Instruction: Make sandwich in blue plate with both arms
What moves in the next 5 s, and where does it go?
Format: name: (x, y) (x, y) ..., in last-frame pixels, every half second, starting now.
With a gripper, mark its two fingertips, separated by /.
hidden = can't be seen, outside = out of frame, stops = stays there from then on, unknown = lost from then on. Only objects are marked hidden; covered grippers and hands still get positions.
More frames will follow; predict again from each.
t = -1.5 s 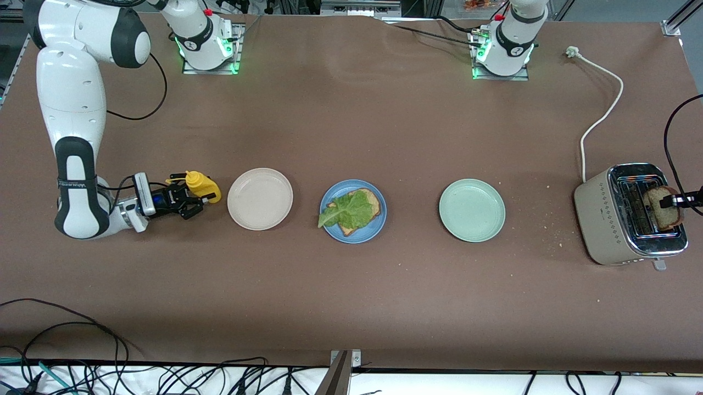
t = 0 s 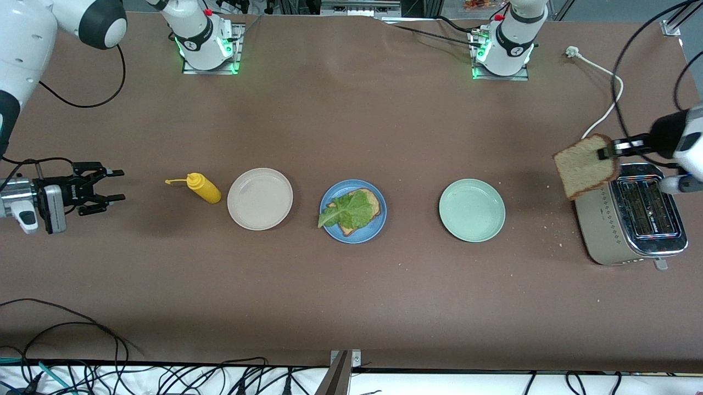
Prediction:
slice of brown bread: (584, 167) (500, 178) (399, 185) (354, 196) (346, 199) (345, 201) (345, 203) (353, 205) (356, 205) stops
robot's left gripper: (598, 153)/(602, 153) (519, 164)/(521, 163) (404, 174)/(407, 173) (352, 185)/(354, 184) (351, 187)/(353, 186) (349, 190)/(351, 189) (352, 192)/(354, 192) (365, 195)/(368, 194) (361, 198)/(380, 192) (362, 201)/(386, 193) (429, 196)/(459, 185)
robot's right gripper: (124, 195)/(123, 173) (94, 184)/(105, 167) (65, 169)/(93, 160) (81, 160)/(114, 159) (46, 133)/(87, 134) (50, 125)/(93, 124) (35, 122)/(79, 123) stops

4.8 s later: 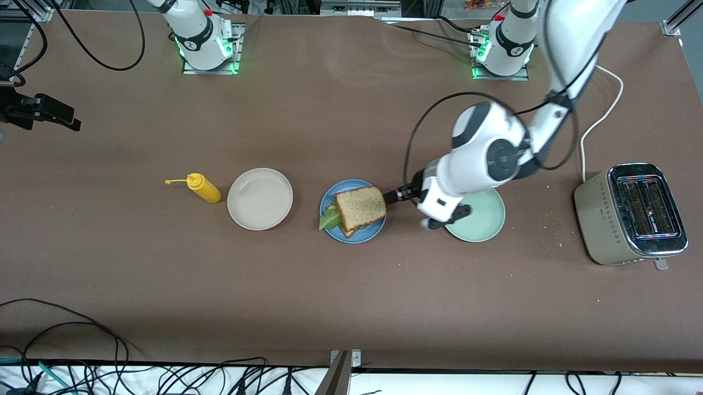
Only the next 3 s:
robot's left gripper: (385, 199)/(413, 189) (479, 194)/(514, 183) (556, 192)/(595, 186) (572, 188)/(613, 184) (587, 181)/(629, 176) (581, 171)/(623, 167) (588, 162)/(628, 158)
robot's right gripper: (33, 125)/(77, 127) (27, 125)/(72, 127) (17, 124)/(62, 126) (9, 122)/(55, 126) stops

